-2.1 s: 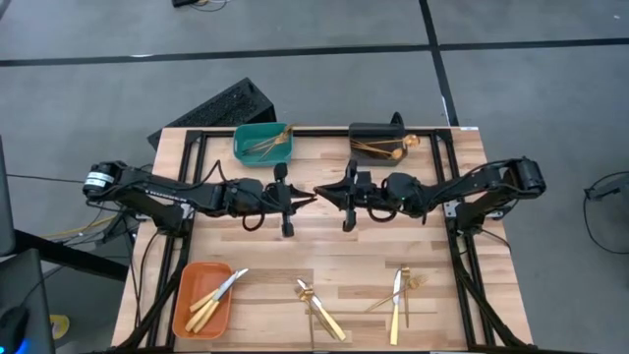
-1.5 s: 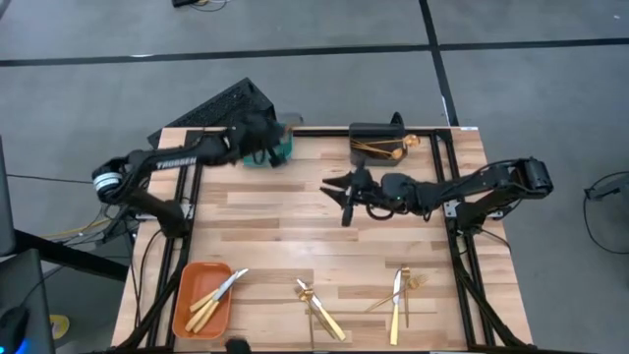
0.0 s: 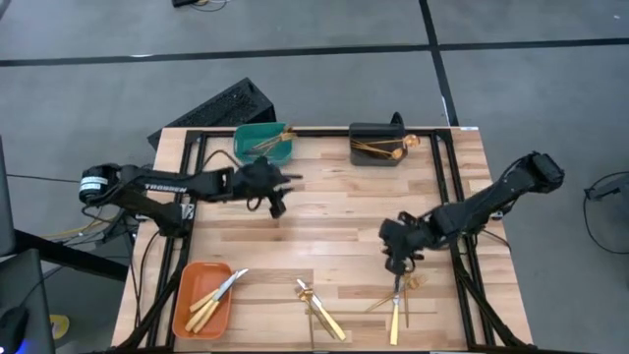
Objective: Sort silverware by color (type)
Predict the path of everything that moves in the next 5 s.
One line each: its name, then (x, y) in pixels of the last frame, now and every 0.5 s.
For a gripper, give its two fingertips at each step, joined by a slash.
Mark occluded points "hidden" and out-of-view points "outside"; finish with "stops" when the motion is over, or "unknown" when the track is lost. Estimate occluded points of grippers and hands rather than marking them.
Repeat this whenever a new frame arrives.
gold fork: (397, 293) (397, 293) (397, 293) (366, 228) (351, 211) (346, 210) (340, 206) (312, 186) (283, 165) (277, 138) (271, 142)
robot's left gripper: (290, 181)/(293, 188) (297, 191)/(300, 199) (297, 189)/(300, 196) (300, 189)/(302, 196) (321, 202)/(322, 210) (334, 197)/(334, 203) (332, 199)/(331, 200) (330, 194)/(330, 194) (296, 161)/(296, 161) (273, 139)/(273, 140) (267, 136)/(270, 143)
robot's right gripper: (381, 252)/(384, 245) (403, 286)/(402, 278) (402, 290)/(402, 285) (375, 242)/(375, 241) (357, 216)/(358, 215) (343, 214)/(344, 213) (339, 213)/(340, 210) (343, 185)/(345, 182) (354, 195)/(356, 191) stops

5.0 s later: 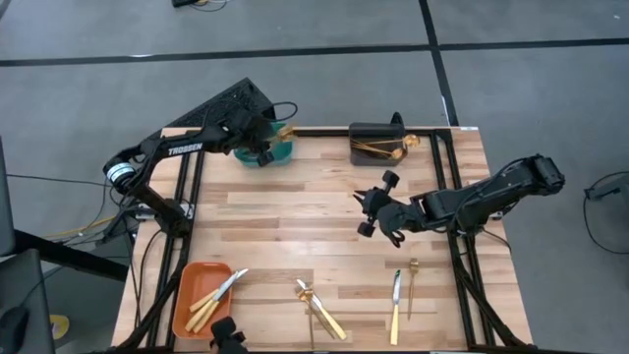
robot's left gripper: (267, 136)/(270, 143) (291, 164)/(293, 171) (311, 228)/(309, 236) (307, 232)/(306, 240) (314, 223)/(314, 231) (314, 222)/(314, 230) (314, 222)/(314, 230) (314, 220)/(314, 228) (313, 219)/(314, 227) (315, 218)/(314, 226) (325, 209)/(325, 216)
robot's right gripper: (354, 195)/(355, 192) (353, 215)/(354, 212) (340, 263)/(341, 260) (377, 259)/(382, 254) (415, 274)/(421, 271) (410, 273)/(416, 270) (414, 260)/(422, 257) (411, 264)/(422, 261) (410, 261)/(419, 258) (394, 231)/(395, 231) (352, 202)/(352, 202)

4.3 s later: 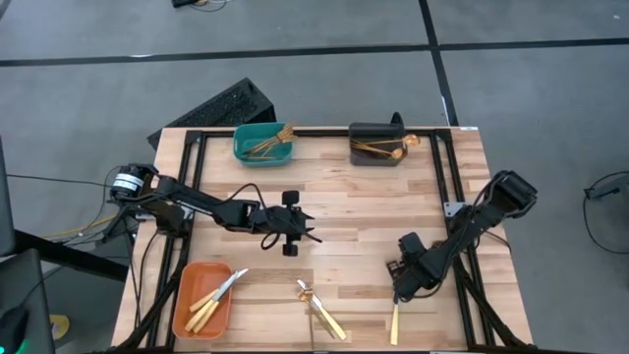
gold fork: hidden hidden hidden (327, 219) (301, 180) (279, 148) (275, 144) stops
robot's left gripper: (314, 219)/(314, 226) (319, 209)/(320, 217) (328, 209)/(328, 218) (332, 218)/(331, 225) (312, 194)/(313, 194) (275, 145)/(275, 145) (265, 139)/(266, 140) (261, 136)/(264, 142) (282, 163)/(284, 169) (298, 207)/(298, 215) (294, 212)/(294, 219)
robot's right gripper: (409, 251)/(411, 250) (367, 208)/(368, 208) (323, 211)/(323, 211) (317, 214)/(317, 213) (330, 197)/(331, 196) (334, 196)/(335, 195) (337, 198)/(338, 196) (337, 199)/(338, 197) (337, 219)/(337, 217) (335, 232)/(336, 231) (333, 229)/(335, 226)

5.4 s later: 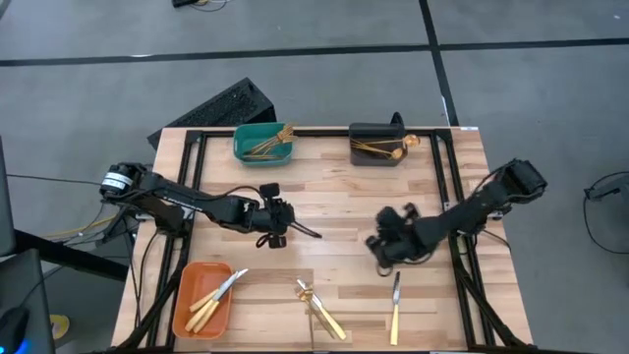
knife with cream handle: (395, 308) (395, 308) (395, 308) (397, 308) (398, 308) (380, 287) (363, 266) (348, 249) (346, 247) (348, 253) (356, 261)
robot's left gripper: (290, 208)/(291, 215) (302, 210)/(304, 218) (300, 233)/(303, 241) (297, 239)/(300, 246) (296, 234)/(300, 242) (298, 233)/(302, 240) (312, 247)/(315, 255) (321, 250)/(322, 258) (315, 242)/(315, 250) (314, 245)/(314, 245) (310, 242)/(310, 245)
robot's right gripper: (374, 219)/(376, 216) (389, 262)/(390, 258) (397, 295)/(395, 292) (404, 311)/(395, 304) (402, 318)/(394, 313) (387, 306)/(384, 304) (353, 275)/(352, 271) (331, 255)/(331, 251) (328, 255)/(328, 251) (330, 252)/(330, 247) (347, 265)/(347, 260)

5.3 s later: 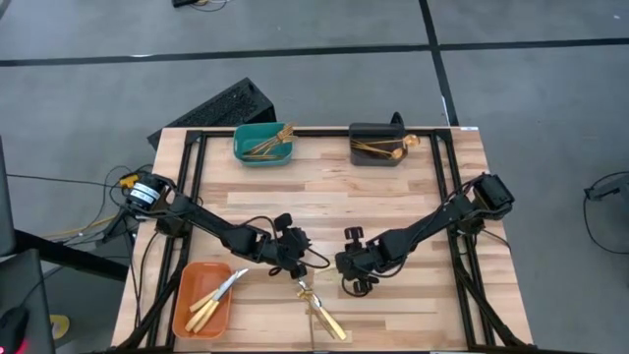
knife with cream handle: (356, 264) (354, 266) (350, 264) (347, 265) (344, 267) (350, 267) (329, 261) (310, 251) (261, 264) (227, 285) (222, 291)
robot's left gripper: (311, 240)/(311, 243) (324, 249)/(324, 252) (332, 258)/(333, 268) (336, 261)/(338, 271) (339, 267)/(343, 276) (344, 269)/(348, 277) (323, 258)/(326, 265) (314, 253)/(315, 256) (246, 275)/(248, 278) (210, 297)/(213, 301) (207, 297)/(211, 302)
robot's right gripper: (344, 267)/(343, 258) (362, 265)/(360, 254) (350, 267)/(349, 257) (342, 257)/(343, 250) (350, 257)/(351, 250) (364, 264)/(363, 257) (365, 263)/(366, 256) (373, 263)/(374, 256) (377, 259)/(379, 252) stops

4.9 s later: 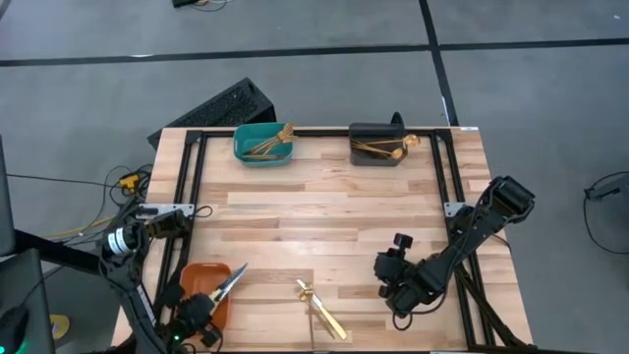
knife with cream handle: (322, 310) (322, 310) (322, 310) (322, 310) (322, 310) (322, 310) (322, 310) (323, 309) hidden (323, 262) (318, 252)
robot's left gripper: (208, 300)/(211, 303) (210, 295)/(219, 305) (262, 295)/(268, 308) (266, 313)/(269, 328) (241, 281)/(248, 293) (267, 274)/(276, 286) (302, 292)/(307, 307) (316, 304)/(317, 318) (318, 286)/(318, 299) (322, 261)/(321, 273) (311, 229)/(313, 241)
robot's right gripper: (376, 258)/(378, 251) (363, 268)/(365, 261) (335, 290)/(336, 283) (336, 287)/(336, 279) (336, 286)/(336, 279) (328, 289)/(329, 281) (325, 295)/(325, 287) (338, 297)/(337, 289) (341, 296)/(341, 288) (342, 292)/(342, 284) (344, 284)/(345, 276)

